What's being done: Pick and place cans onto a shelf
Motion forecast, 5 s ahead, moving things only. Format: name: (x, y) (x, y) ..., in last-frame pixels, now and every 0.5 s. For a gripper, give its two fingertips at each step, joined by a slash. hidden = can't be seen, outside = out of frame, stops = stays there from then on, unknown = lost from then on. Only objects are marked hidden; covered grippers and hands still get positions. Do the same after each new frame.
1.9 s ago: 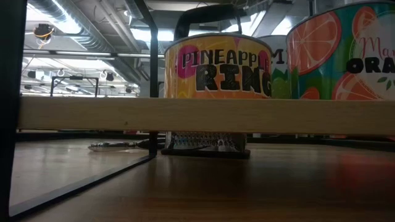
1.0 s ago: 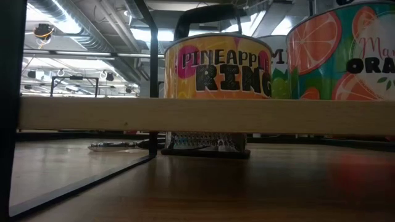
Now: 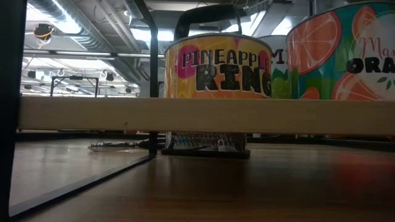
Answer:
mandarin orange can: (354, 57) (354, 57) (354, 57) (347, 57) (335, 56) (333, 56) (330, 56) stops
olive green can: hidden hidden (357, 22) (358, 33) (360, 43) (361, 46) (362, 51) (364, 55) (367, 57) (370, 60) (377, 63)

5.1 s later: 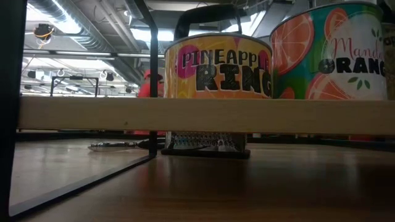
olive green can: (379, 64) (382, 63) (386, 62) (389, 62) stops

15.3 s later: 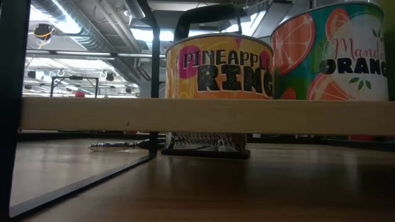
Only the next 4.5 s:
robot's left gripper: outside outside outside outside outside outside outside (117, 14)/(115, 11) (99, 14)/(95, 11) (101, 32)/(97, 30)

